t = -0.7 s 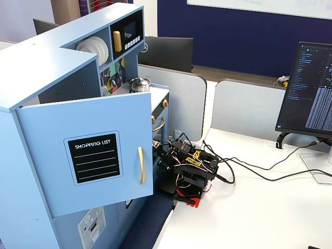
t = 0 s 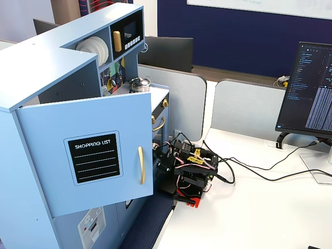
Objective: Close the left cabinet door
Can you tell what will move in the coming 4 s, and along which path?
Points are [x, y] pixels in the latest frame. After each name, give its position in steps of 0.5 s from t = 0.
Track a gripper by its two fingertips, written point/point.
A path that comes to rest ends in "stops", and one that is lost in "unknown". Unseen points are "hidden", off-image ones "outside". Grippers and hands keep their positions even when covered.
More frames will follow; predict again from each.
blue cabinet door with shopping list: [91, 151] [91, 151] [91, 151] [91, 151] [85, 146] [74, 139] [68, 134] stops
black robot gripper: [154, 177]/[158, 176] [162, 202]/[168, 205] [161, 220]/[169, 224] [146, 221]/[153, 226] [130, 203]/[135, 208] [118, 176]/[121, 182] [118, 162]/[120, 167] [137, 168]/[139, 170] [156, 175]/[159, 173]

